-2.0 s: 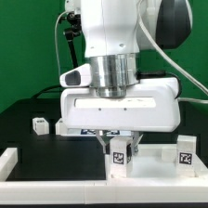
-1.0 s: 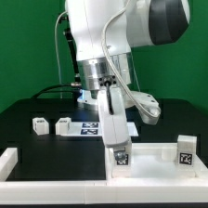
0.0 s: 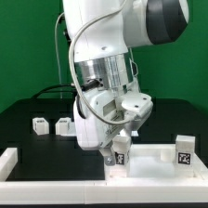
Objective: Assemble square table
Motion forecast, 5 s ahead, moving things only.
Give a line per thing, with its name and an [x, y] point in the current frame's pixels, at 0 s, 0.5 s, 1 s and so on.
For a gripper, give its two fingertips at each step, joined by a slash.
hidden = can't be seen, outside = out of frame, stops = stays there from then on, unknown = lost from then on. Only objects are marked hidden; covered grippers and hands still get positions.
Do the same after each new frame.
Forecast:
gripper: [124, 149]/[114, 161] [140, 130]/[132, 143] [144, 130]/[137, 144] [155, 128]/[150, 133] [155, 131]/[154, 136] [137, 136]/[145, 141] [129, 142]/[136, 148] [131, 145]/[138, 152] [131, 145]/[138, 152] [133, 142]/[140, 153] [135, 144]/[142, 157]

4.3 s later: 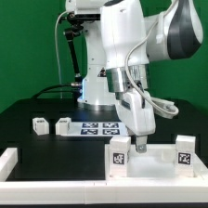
white square tabletop: [152, 166] [152, 166] [152, 166] [152, 166] [151, 166] [151, 166] [141, 162] [131, 159] [128, 157] [128, 156] [122, 153]
white table leg with tags: [120, 160] [120, 160] [120, 160] [120, 160] [121, 160] [121, 160] [120, 159] [126, 157] [145, 153] [162, 145] [159, 137]
white table leg with tags: [185, 159] [185, 159] [185, 159] [186, 159] [186, 158] [186, 158] [179, 153] [172, 145] [163, 137] [146, 129] [126, 126]
gripper: [134, 144]/[141, 151] [134, 146]/[140, 158] [134, 145]/[141, 157] [137, 148]/[138, 151] [136, 148]/[137, 150] [136, 148]/[137, 150] [120, 145]/[121, 146] [106, 147]/[107, 147] [91, 150]/[94, 150] [92, 154]/[95, 154] [89, 155]/[92, 155]

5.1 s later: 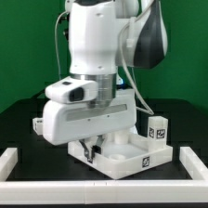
white square tabletop: [120, 152] [106, 151] [119, 157] [136, 162] [152, 165] stops
white table leg with tags: [157, 136] [140, 130] [143, 133] [155, 136] [170, 138] stops
white table leg with tags: [122, 125] [96, 126] [96, 133] [105, 137] [117, 138] [117, 139] stops
gripper: [94, 157]/[96, 156] [93, 158]/[95, 157] [137, 170]/[137, 169] [134, 171]/[134, 170] [162, 180]/[161, 178] [161, 180]/[160, 178] [163, 186]/[156, 173] [161, 186]/[155, 173] [132, 142]/[134, 134] [119, 131]/[137, 127] [80, 114]/[109, 112]

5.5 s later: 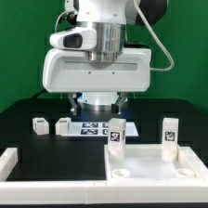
white table leg with tags: [63, 126] [63, 126] [63, 126] [63, 126] [63, 126] [63, 126] [63, 126] [64, 126] [65, 125] [66, 124] [67, 116]
gripper: [80, 116]/[112, 114] [45, 115]/[74, 113] [42, 116]/[70, 114] [43, 119]/[69, 119] [47, 120]/[72, 120] [53, 121]/[76, 122] [55, 121]/[79, 121] [55, 124]/[79, 125] [60, 125]/[74, 125] [62, 125]/[72, 125] [59, 112]/[70, 112]

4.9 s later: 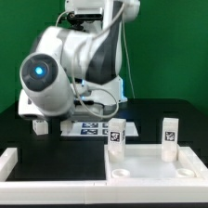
white table leg with tags: [67, 122] [66, 106] [66, 99] [64, 92] [116, 91] [135, 93] [166, 119] [184, 135] [193, 145] [191, 149] [186, 152]
gripper: [60, 118]/[71, 118] [59, 99]/[70, 98] [59, 91]/[72, 90] [56, 85]/[70, 84] [113, 77]/[129, 77] [127, 80]/[144, 78] [163, 107]/[180, 106] [163, 112]/[180, 111] [186, 132]/[203, 132] [179, 133]/[196, 133] [177, 138]/[194, 139]

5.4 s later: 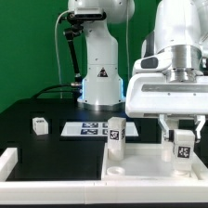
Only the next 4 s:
white table leg with tags: [183, 154] [178, 154] [177, 154] [177, 154] [177, 154] [179, 154] [180, 154] [183, 156] [183, 156]
gripper: [175, 140]/[192, 140] [165, 140]/[201, 141] [164, 140]/[201, 141] [158, 133]/[198, 133] [162, 142]/[201, 142] [167, 142]/[196, 144] [174, 142]/[189, 145] [180, 142]/[184, 146] [178, 144]/[201, 151]

